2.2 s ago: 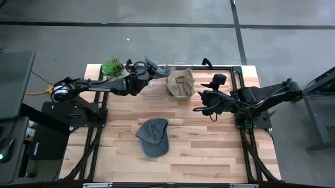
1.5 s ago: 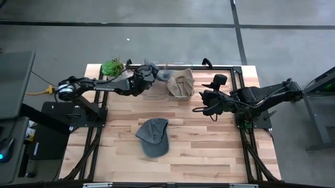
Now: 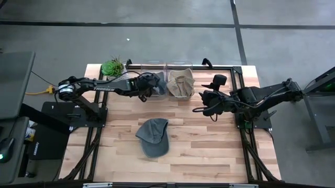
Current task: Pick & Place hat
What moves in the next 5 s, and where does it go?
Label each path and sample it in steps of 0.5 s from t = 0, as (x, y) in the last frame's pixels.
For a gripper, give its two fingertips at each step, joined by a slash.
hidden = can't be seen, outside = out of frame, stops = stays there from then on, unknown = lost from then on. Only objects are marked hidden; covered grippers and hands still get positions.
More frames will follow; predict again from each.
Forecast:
robot's left gripper: (156, 88)/(159, 84) (155, 86)/(158, 82) (149, 87)/(153, 83) (152, 87)/(152, 87) (152, 100)/(152, 100) (143, 120)/(143, 120) (135, 131)/(135, 131) (132, 138)/(132, 138) (137, 130)/(137, 130) (140, 131)/(140, 131) (142, 130)/(142, 130)
robot's right gripper: (200, 93)/(202, 86) (200, 93)/(202, 86) (200, 92)/(202, 86) (199, 92)/(202, 85) (199, 93)/(201, 87) (197, 98)/(200, 91) (192, 106)/(194, 99) (178, 128)/(178, 126) (166, 143)/(166, 143) (165, 148)/(165, 148) (159, 148)/(159, 148)

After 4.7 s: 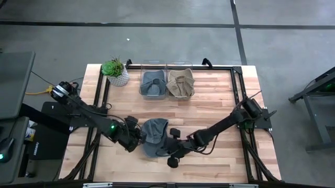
blue baseball cap: (153, 137) (154, 137) (155, 137) (164, 137) (167, 135) (168, 134) (170, 133) (171, 137) (173, 143) (175, 145) (177, 145)
robot's left gripper: (141, 131)/(141, 131) (141, 129)/(141, 129) (140, 128)/(140, 128) (139, 129)/(139, 129) (141, 134)/(141, 134) (142, 136)/(142, 136) (144, 137)/(144, 137) (145, 135)/(145, 135) (145, 135)/(145, 135) (145, 136)/(145, 136) (146, 138)/(146, 138)
robot's right gripper: (162, 149)/(162, 149) (158, 149)/(158, 149) (162, 150)/(162, 150) (174, 149)/(174, 149) (185, 145)/(185, 145) (184, 139)/(184, 139) (180, 147)/(180, 147) (176, 145)/(176, 145) (176, 151)/(176, 151) (199, 146)/(199, 146) (193, 138)/(193, 138)

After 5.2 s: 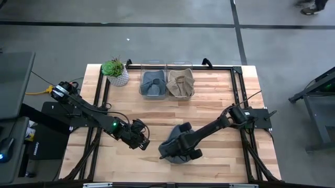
robot's left gripper: (146, 138)/(146, 138) (148, 140)/(148, 140) (148, 139)/(148, 139) (150, 140)/(150, 140) (151, 142)/(151, 142) (153, 143)/(153, 143) (157, 145)/(158, 147) (160, 142)/(163, 150) stops
robot's right gripper: (193, 138)/(193, 138) (192, 138)/(192, 138) (192, 137)/(192, 137) (188, 146)/(188, 146) (180, 156)/(180, 156) (196, 143)/(196, 143) (207, 142)/(207, 141) (208, 144)/(207, 138) (208, 145)/(207, 138) (208, 145)/(208, 138) (203, 157)/(206, 153)

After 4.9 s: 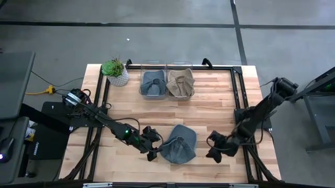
blue baseball cap: (178, 145) (178, 145) (178, 145) (178, 145) (177, 147) (175, 138) (173, 125) (173, 118) (171, 116) stops
robot's left gripper: (160, 141)/(162, 150) (160, 141)/(162, 150) (160, 141)/(162, 150) (160, 141)/(162, 150) (156, 140)/(159, 149) (150, 137)/(154, 145) (149, 138)/(153, 146) (156, 129)/(158, 139) (157, 125)/(160, 135) (159, 116)/(164, 125) (162, 120)/(163, 122)
robot's right gripper: (207, 156)/(210, 152) (195, 156)/(198, 153) (191, 154)/(194, 151) (189, 151)/(191, 150) (190, 151)/(190, 151) (187, 146)/(187, 145) (185, 132)/(186, 131) (185, 124)/(185, 124) stops

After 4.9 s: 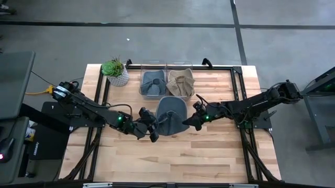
blue baseball cap: (171, 116) (171, 118) (170, 119) (170, 118) (172, 112) (170, 102) (162, 86) (155, 75) (155, 75) stops
robot's left gripper: (162, 119)/(163, 123) (162, 121)/(163, 121) (162, 121)/(162, 121) (162, 121)/(162, 121) (164, 117)/(164, 117) (168, 104)/(168, 104) (156, 81)/(156, 81) (150, 72)/(150, 72) (149, 71)/(149, 71) (151, 72)/(151, 72) (151, 76)/(151, 76)
robot's right gripper: (183, 124)/(183, 124) (183, 125)/(183, 125) (184, 127)/(184, 126) (193, 121)/(193, 119) (204, 119)/(204, 117) (206, 120)/(205, 118) (205, 118)/(205, 116) (204, 114)/(204, 112) (203, 110)/(204, 108) stops

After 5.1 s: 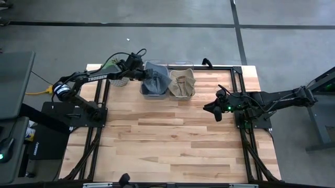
robot's left gripper: (151, 77)/(151, 77) (150, 76)/(151, 76) (147, 79)/(151, 79) (145, 79)/(150, 78) (143, 76)/(148, 76) (140, 72)/(145, 71) (144, 77)/(145, 77) (139, 77)/(139, 77) (139, 78)/(139, 78) (142, 79)/(142, 79) (142, 76)/(142, 76)

